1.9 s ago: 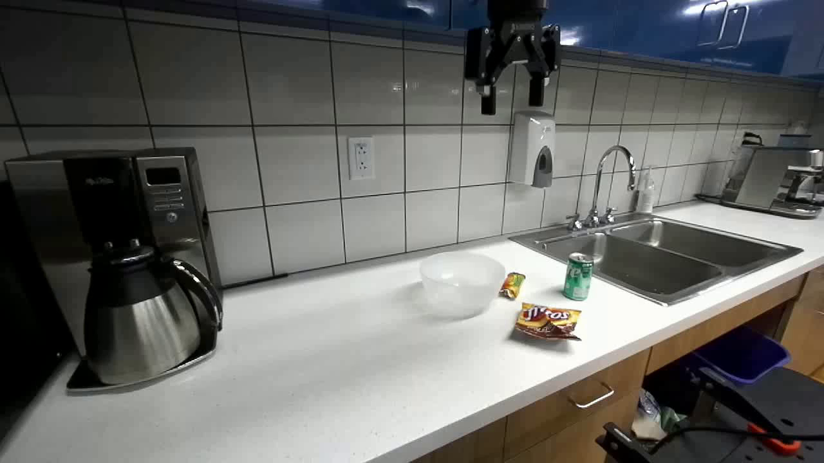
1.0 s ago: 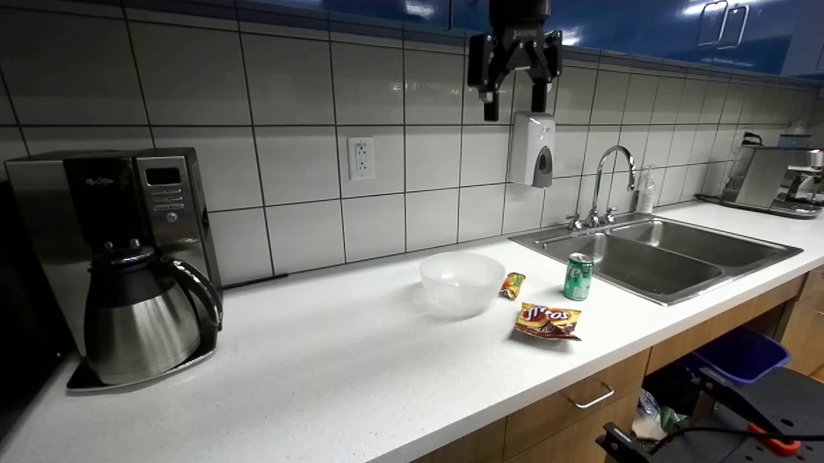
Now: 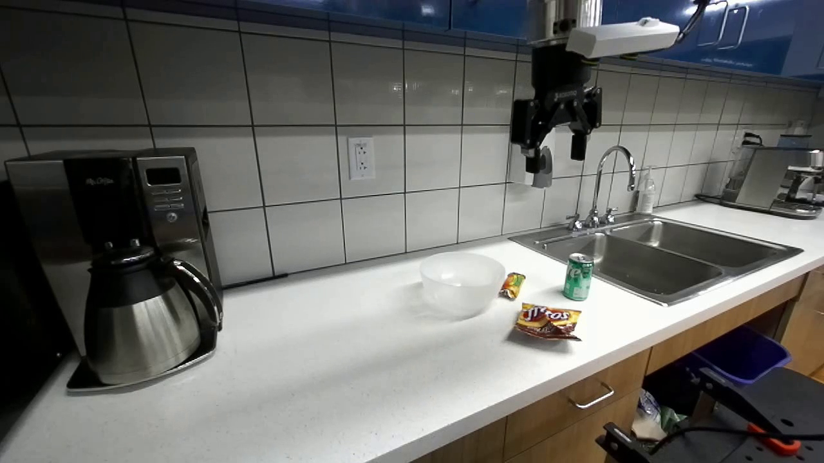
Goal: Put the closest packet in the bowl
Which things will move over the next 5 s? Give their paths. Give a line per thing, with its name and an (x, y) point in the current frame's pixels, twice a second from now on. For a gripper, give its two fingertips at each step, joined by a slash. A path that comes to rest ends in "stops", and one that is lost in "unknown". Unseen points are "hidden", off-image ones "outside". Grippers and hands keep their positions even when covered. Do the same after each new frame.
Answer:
gripper: (574, 159)/(535, 172) (595, 177)/(554, 190) (607, 202)/(560, 214) (607, 227)/(559, 238) (604, 251)/(556, 262) (606, 273)/(558, 282) (600, 292)/(552, 301) (587, 306)/(541, 315) (584, 315)/(539, 325) (578, 313)/(534, 322) (568, 322)/(544, 328)

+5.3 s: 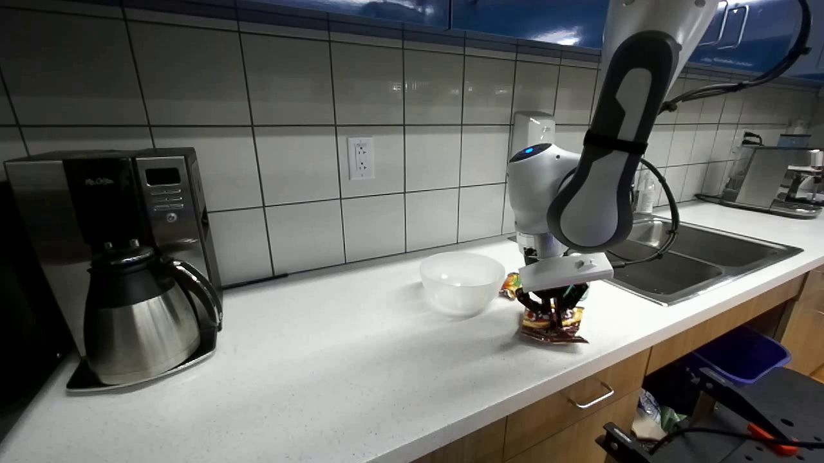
Fritos chip packet: (551, 324) (546, 308) (541, 291) (534, 271) (520, 256) (501, 254) (486, 260) (472, 269) (463, 278) (462, 286) (461, 291)
gripper: (558, 325)/(552, 327) (556, 325)/(556, 326) (549, 309)/(548, 309) (536, 271)/(536, 271) (522, 255)/(522, 255) (503, 253)/(502, 253) (486, 260)/(486, 260) (472, 266)/(471, 266) (473, 269)/(460, 271) (481, 259)/(448, 263) (488, 254)/(449, 259)

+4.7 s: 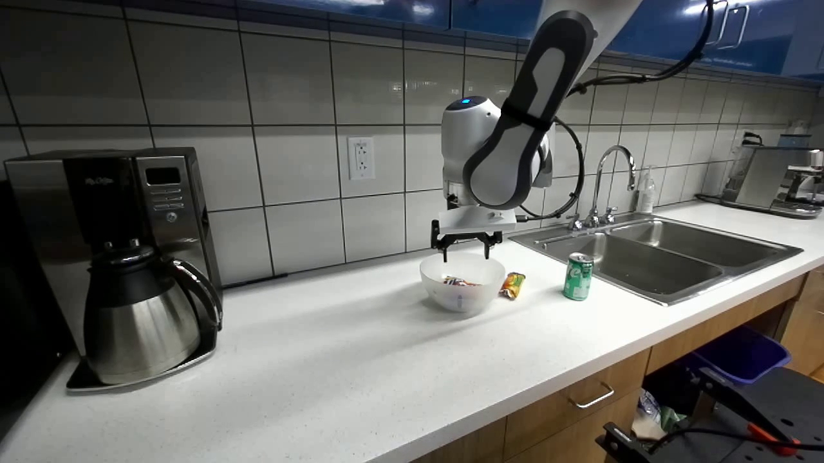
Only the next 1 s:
gripper: (484, 256)/(446, 261) (494, 246)/(454, 250) (510, 229)/(468, 232)

